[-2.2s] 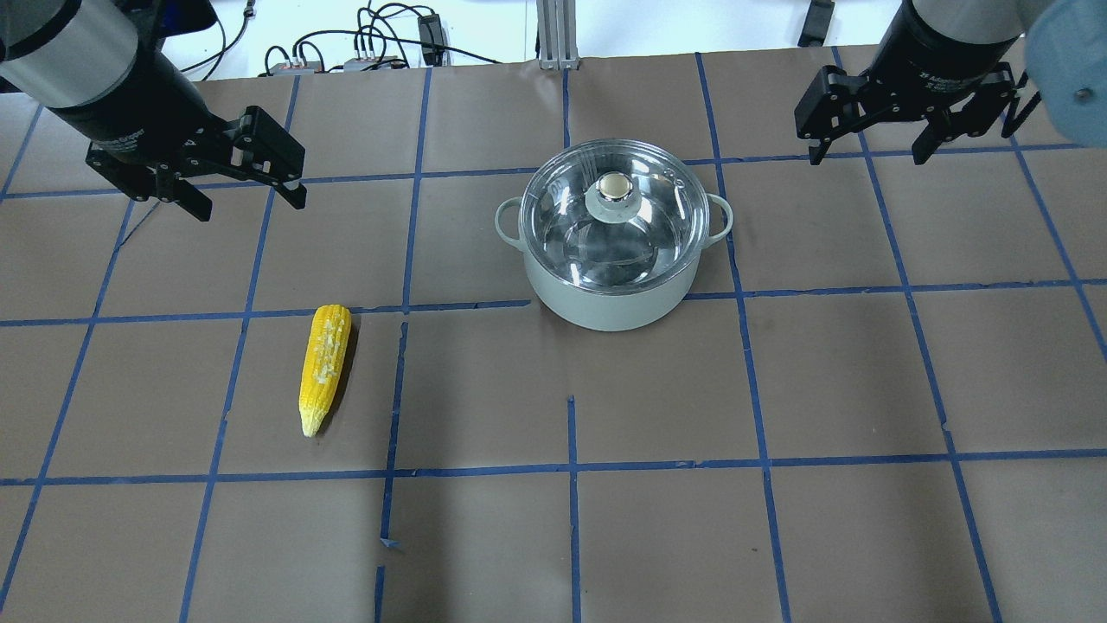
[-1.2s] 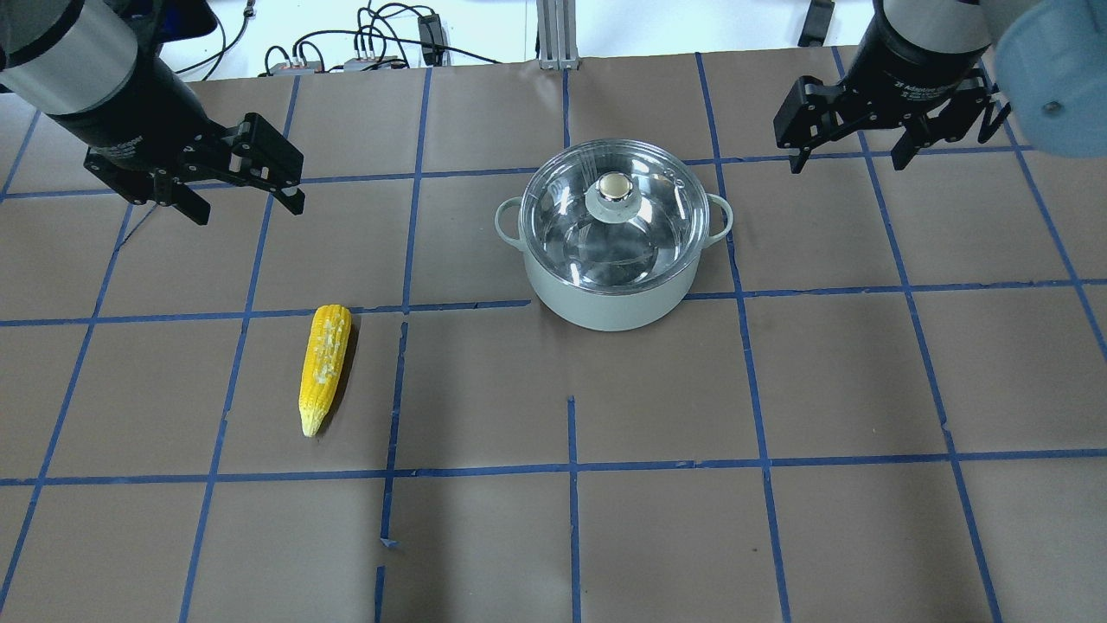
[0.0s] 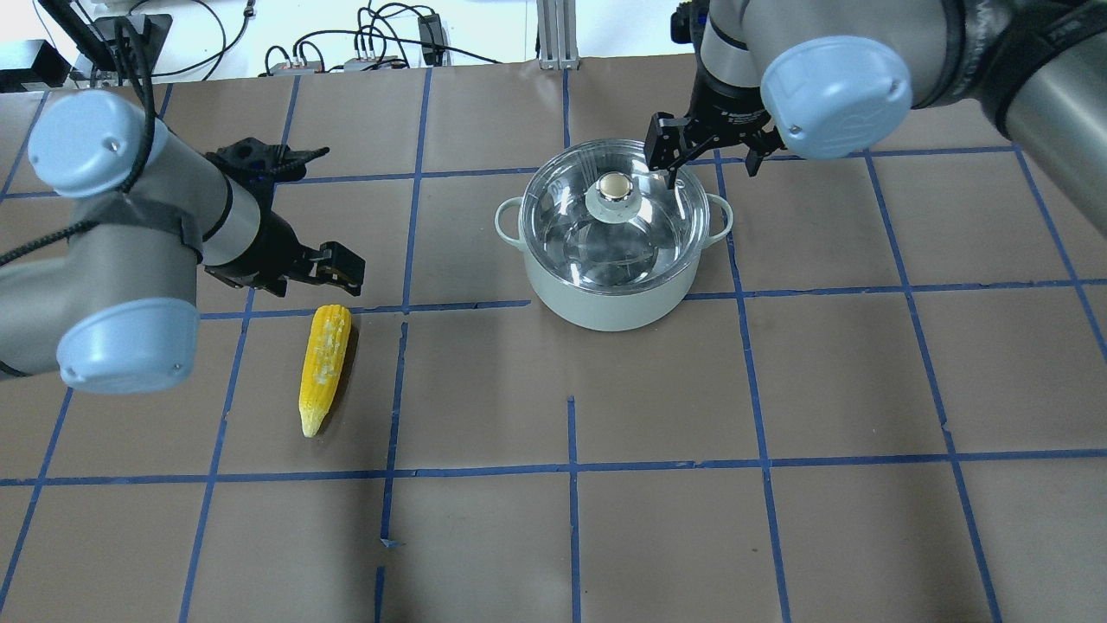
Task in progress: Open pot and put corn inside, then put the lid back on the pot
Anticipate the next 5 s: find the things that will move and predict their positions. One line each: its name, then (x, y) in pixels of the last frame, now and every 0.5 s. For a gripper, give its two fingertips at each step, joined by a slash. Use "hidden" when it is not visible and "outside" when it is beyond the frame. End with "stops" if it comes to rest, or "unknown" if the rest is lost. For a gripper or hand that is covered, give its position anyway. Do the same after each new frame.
yellow corn cob: (323, 367) (323, 367) (323, 367) (323, 367) (323, 367) (326, 367) (329, 364) (317, 355) (295, 342) (303, 309) (399, 256)
glass pot lid with knob: (614, 215) (614, 215) (614, 215) (614, 215) (614, 215) (614, 215) (615, 215) (618, 215) (620, 212) (636, 204) (682, 192)
robot's left gripper: (285, 287)/(354, 285) (268, 316)/(331, 325) (273, 324)/(331, 334) (282, 330)/(339, 339) (289, 338)/(344, 346) (294, 340)/(347, 347) (322, 339)/(338, 340) (315, 328)/(322, 329) (290, 314)/(297, 314) (271, 288)/(280, 287) (335, 230)/(344, 227)
robot's right gripper: (673, 181)/(748, 170) (612, 167)/(682, 154) (587, 176)/(654, 163) (587, 178)/(655, 168) (588, 180)/(656, 175) (589, 190)/(656, 185) (598, 193)/(648, 190) (606, 195)/(644, 192) (605, 193)/(643, 190) (610, 170)/(651, 167) (667, 111)/(715, 104)

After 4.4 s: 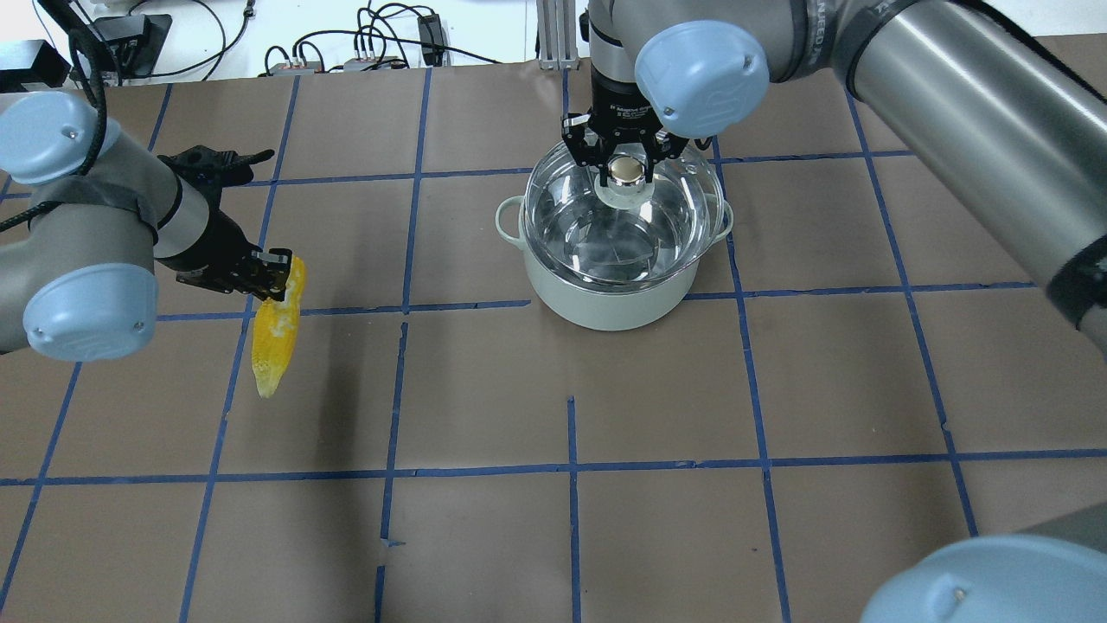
yellow corn cob: (277, 324) (372, 270) (468, 217) (549, 187) (590, 219) (622, 223) stops
glass pot lid with knob: (623, 208) (670, 196) (717, 184) (754, 176) (768, 180) (772, 185) (743, 183) (683, 185) (612, 198) (612, 203) (612, 208)
robot's left gripper: (273, 295)/(281, 294) (307, 252)/(316, 249) (434, 175)/(442, 170) (524, 158)/(531, 152) (541, 186)/(572, 152) (502, 182)/(561, 138) (388, 164)/(457, 144) (284, 206)/(357, 196) (239, 226)/(321, 221) (235, 216)/(319, 213) (228, 212)/(312, 208)
robot's right gripper: (607, 179)/(647, 177) (643, 129)/(689, 125) (721, 100)/(773, 92) (732, 149)/(784, 143) (747, 151)/(799, 144) (751, 154)/(804, 147) (729, 150)/(779, 144) (641, 154)/(684, 148) (595, 169)/(633, 164) (594, 174)/(631, 170) (596, 181)/(633, 176)

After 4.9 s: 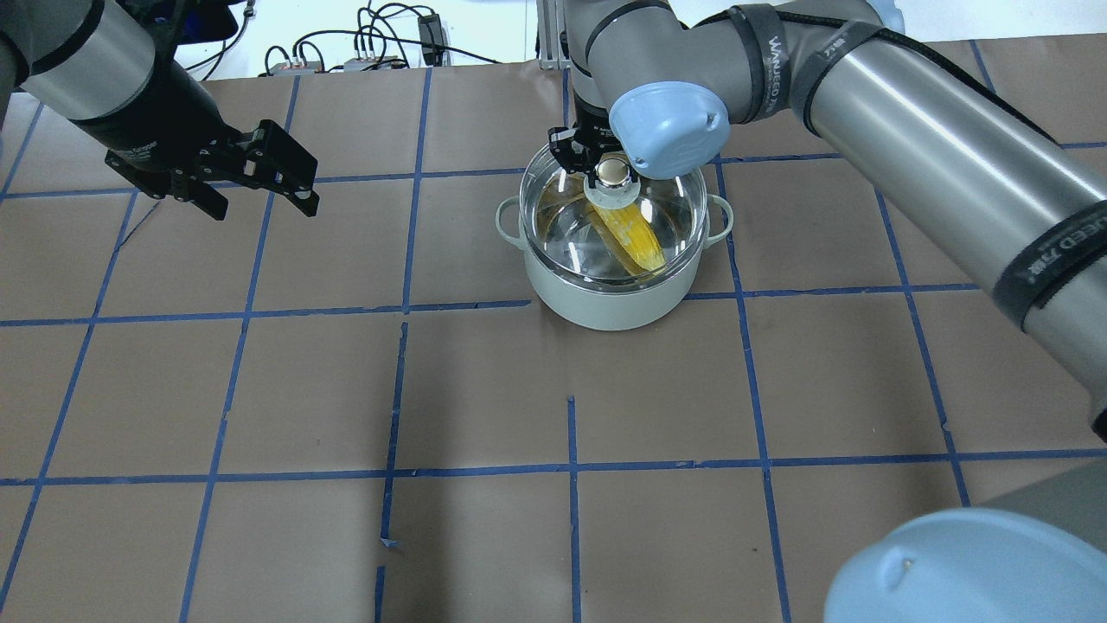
robot's right gripper: (596, 180)/(633, 176) (597, 186)/(634, 182) (597, 189)/(634, 185) (591, 186)/(638, 181) (590, 175)/(661, 167) (687, 127)/(770, 127) (803, 125)/(902, 135) (843, 157)/(949, 171) (812, 149)/(911, 160) (806, 167)/(903, 177) (803, 181)/(899, 191)

